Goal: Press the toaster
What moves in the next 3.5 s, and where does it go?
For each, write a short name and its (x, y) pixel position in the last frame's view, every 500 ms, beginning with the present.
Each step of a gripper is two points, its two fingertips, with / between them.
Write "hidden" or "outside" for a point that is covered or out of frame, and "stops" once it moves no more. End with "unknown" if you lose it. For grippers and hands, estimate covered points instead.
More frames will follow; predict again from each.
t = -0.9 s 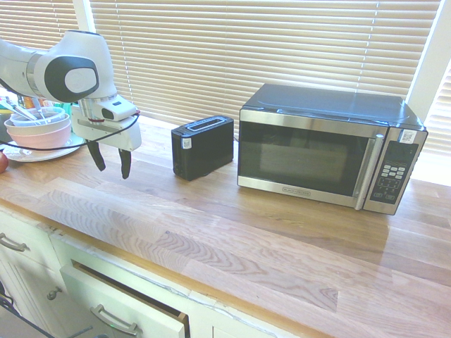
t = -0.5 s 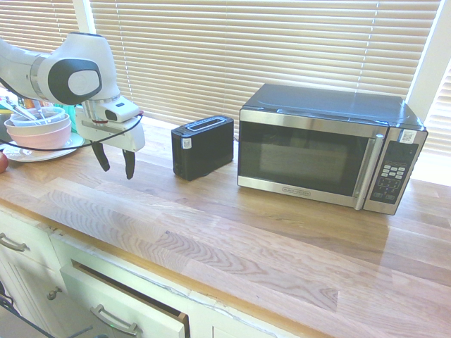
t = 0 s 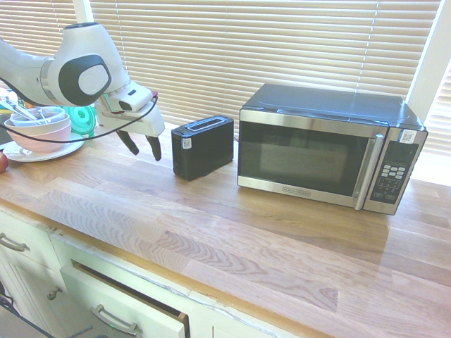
gripper: (158, 156)/(137, 151) (176, 129)/(156, 128) (186, 116)/(165, 116) (184, 120)/(163, 119) (179, 121)/(166, 121) (176, 126)/(171, 126) (175, 129)/(175, 129) (176, 138)/(176, 138)

